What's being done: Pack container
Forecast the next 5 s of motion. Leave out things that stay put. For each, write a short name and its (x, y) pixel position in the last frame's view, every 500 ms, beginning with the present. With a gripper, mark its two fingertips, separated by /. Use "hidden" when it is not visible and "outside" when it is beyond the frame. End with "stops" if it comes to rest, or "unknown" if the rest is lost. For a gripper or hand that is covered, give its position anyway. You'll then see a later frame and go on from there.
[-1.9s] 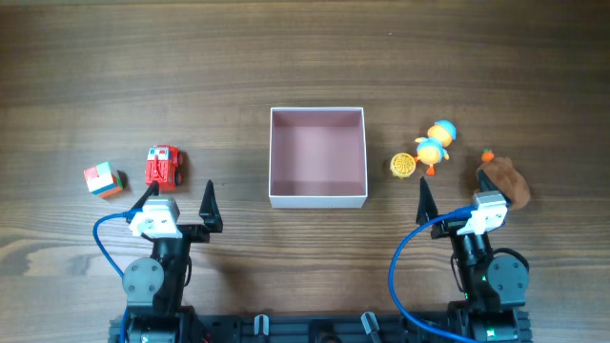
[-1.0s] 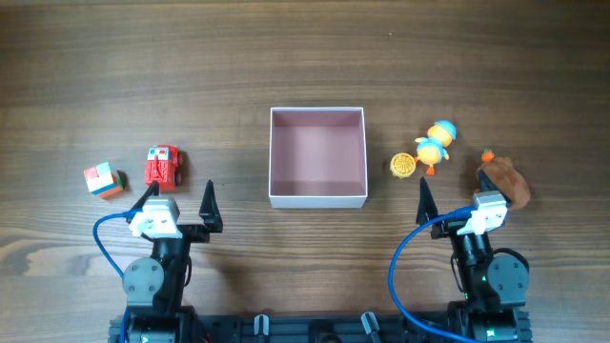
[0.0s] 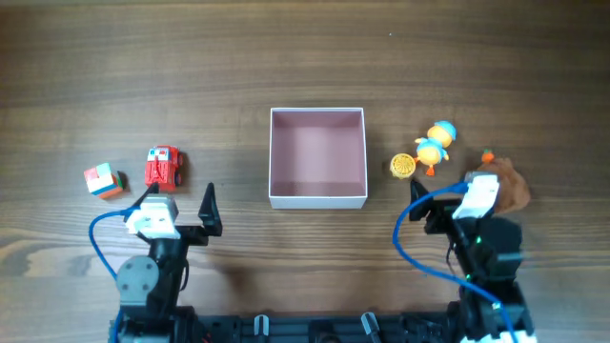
red toy truck: (163, 168) (163, 168) (163, 168) (163, 168) (177, 159) (249, 116) (301, 138) (295, 141) (292, 147) stops
robot's left gripper: (158, 183)/(210, 183) (143, 159)/(198, 154) (126, 159)/(173, 149) (145, 181)/(183, 173) (156, 178)/(173, 175) (209, 117)/(229, 118) (305, 146)/(323, 150) (280, 144)/(298, 146) (276, 143)/(302, 147) (310, 150)/(326, 156) (323, 149)/(327, 151)
robot's right gripper: (416, 177)/(461, 178) (414, 159)/(462, 165) (435, 163)/(485, 176) stops

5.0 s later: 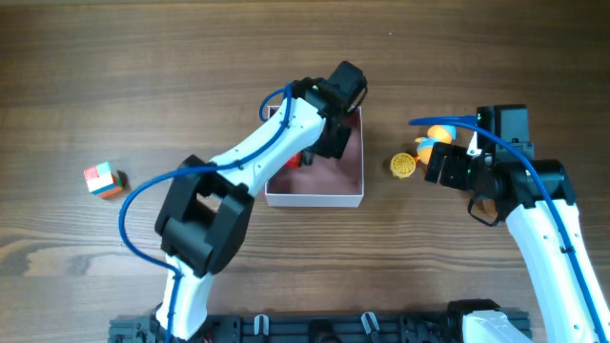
red toy truck: (294, 148) (285, 146) (282, 144) (282, 144) (282, 144) (282, 144) (282, 144) (282, 144) (282, 144) stops
multicoloured puzzle cube: (104, 180) (104, 180) (104, 180) hidden (104, 180) (104, 180) (136, 157) (189, 118) (277, 103) hidden hidden
robot's left gripper: (323, 149)/(327, 151) (303, 139)/(308, 141) (297, 137)/(309, 142) (241, 107)/(292, 118) (75, 166)/(122, 137) (85, 197)/(123, 170) (99, 189)/(117, 178) (109, 174)/(128, 163) (296, 113)/(318, 116) (295, 144)/(315, 146) (291, 140)/(315, 142)
robot's right gripper: (435, 163)/(485, 177) (435, 163)/(485, 177) (435, 163)/(485, 177) (435, 164)/(485, 177) (478, 165)/(523, 193) stops

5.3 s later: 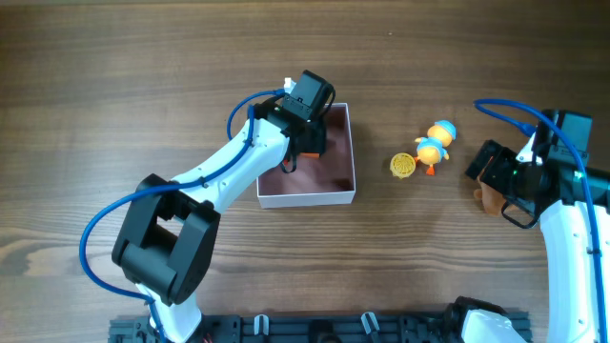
multicoloured puzzle cube: (308, 144) hidden hidden hidden hidden (294, 135) stops
yellow round lattice toy: (402, 166) (402, 166) (402, 166) (402, 166) (402, 166) (402, 166) (403, 166) (404, 166) (404, 167) hidden (361, 115)
robot's left gripper: (290, 139)/(318, 141) (331, 130)/(333, 131) (323, 139)/(329, 141) (313, 133)/(323, 135) (189, 106)/(240, 99) (163, 112)/(211, 99) (163, 114)/(212, 100) stops
robot's right gripper: (475, 165)/(519, 194) (475, 165)/(519, 194) (474, 166)/(519, 194) (473, 166)/(518, 194) (405, 167)/(454, 167) (385, 151)/(424, 171) (386, 157)/(416, 175) (392, 163)/(410, 174) (402, 150)/(422, 159) (414, 135)/(437, 140) (352, 106)/(377, 97)

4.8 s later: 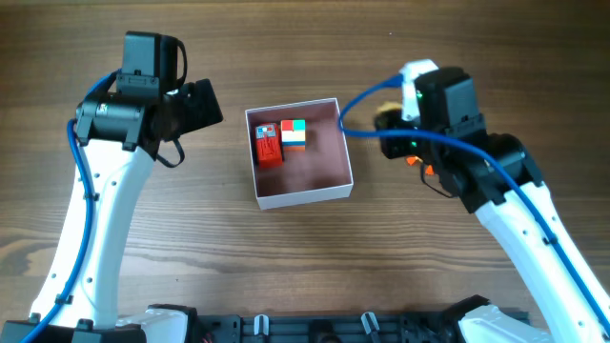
yellow round lattice toy: (389, 114) (319, 115) (320, 126) (321, 138) (321, 142) (321, 142) (321, 142) (321, 142) (321, 142) hidden hidden
toy duck with blue cap: (435, 146) (435, 146) (435, 146) (435, 146) (434, 146) (432, 147) (431, 143) (416, 100) (355, 104) (320, 126) (323, 130)
robot's right gripper: (380, 119)/(405, 115) (313, 121)/(333, 109) (303, 128)/(324, 116) (302, 128)/(333, 111) (425, 98)/(471, 121) (408, 144)/(445, 166) (414, 151)/(433, 162) (415, 119)/(416, 119) (350, 121)/(350, 121) (325, 141)/(326, 141) (320, 152)/(347, 144)

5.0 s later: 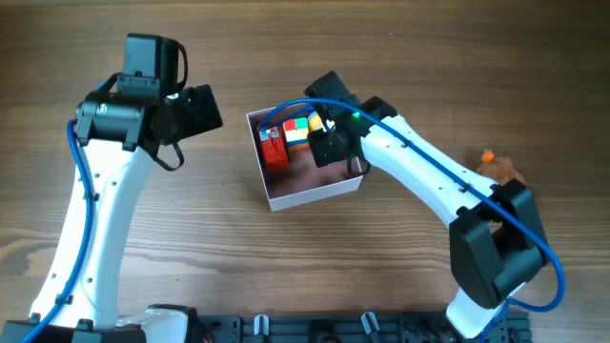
brown plush animal: (502, 184) (502, 184) (502, 184) (502, 185) (489, 186) (429, 165) (325, 151) (304, 176) stops
robot's left gripper: (163, 123)/(212, 111) (163, 124)/(212, 111) (162, 124)/(212, 110) (162, 124)/(213, 110) (162, 124)/(213, 110) (145, 124)/(195, 106) (78, 150)/(121, 112) stops
robot's right gripper: (320, 152)/(347, 144) (334, 127)/(370, 121) (499, 131)/(552, 154) (480, 173)/(527, 188) (498, 184)/(503, 185) (434, 121)/(440, 120) (314, 154)/(316, 148) (296, 186)/(300, 164) (295, 170)/(297, 161) (293, 177)/(293, 177) (296, 120)/(296, 120)

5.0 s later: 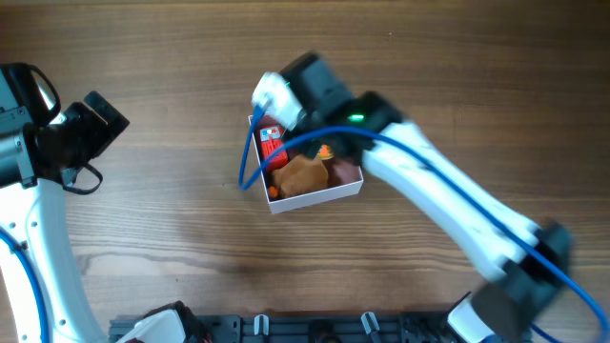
brown plush animal: (299, 176) (299, 176) (297, 176) (286, 175) stops
robot's left gripper: (82, 153)/(124, 115) (82, 154)/(124, 116) (90, 151)/(134, 117) (90, 151)/(135, 117) (151, 95)/(204, 89) (160, 125)/(211, 125) (158, 197)/(209, 192) stops
robot's right gripper: (296, 120)/(296, 120) (406, 120)/(406, 120) (359, 164)/(359, 164) (350, 168)/(350, 168) (379, 80)/(427, 81) (412, 90)/(466, 98) (427, 182)/(475, 194) (423, 182)/(472, 195) (432, 176)/(483, 176) (417, 182)/(469, 172) (416, 183)/(468, 172)

